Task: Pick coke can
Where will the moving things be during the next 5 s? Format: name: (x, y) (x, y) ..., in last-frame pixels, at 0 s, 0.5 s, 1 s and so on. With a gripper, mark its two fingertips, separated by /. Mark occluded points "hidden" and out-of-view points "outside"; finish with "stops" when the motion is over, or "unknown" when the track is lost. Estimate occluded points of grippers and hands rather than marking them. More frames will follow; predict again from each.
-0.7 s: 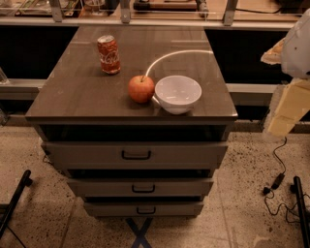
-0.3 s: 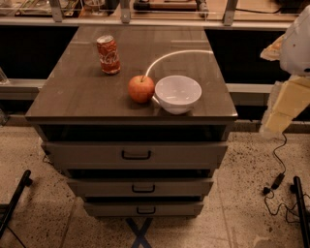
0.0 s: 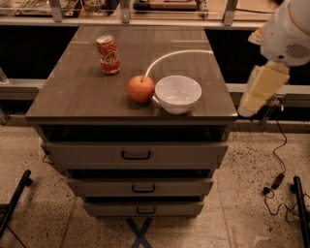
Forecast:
red coke can: (108, 55) (108, 55) (108, 55) (108, 55) (108, 55) (108, 55) (108, 55) (107, 56) (104, 57) (103, 54) (108, 40)
robot gripper: (244, 113)/(249, 40) (200, 74)/(212, 21) (169, 47)/(185, 12) (144, 35)/(160, 15) (124, 44)/(138, 29) (107, 50)/(120, 33) (98, 53)/(109, 37) (92, 56)/(101, 39) (90, 56)/(97, 41) (91, 51)/(97, 37) (96, 37)/(101, 22)

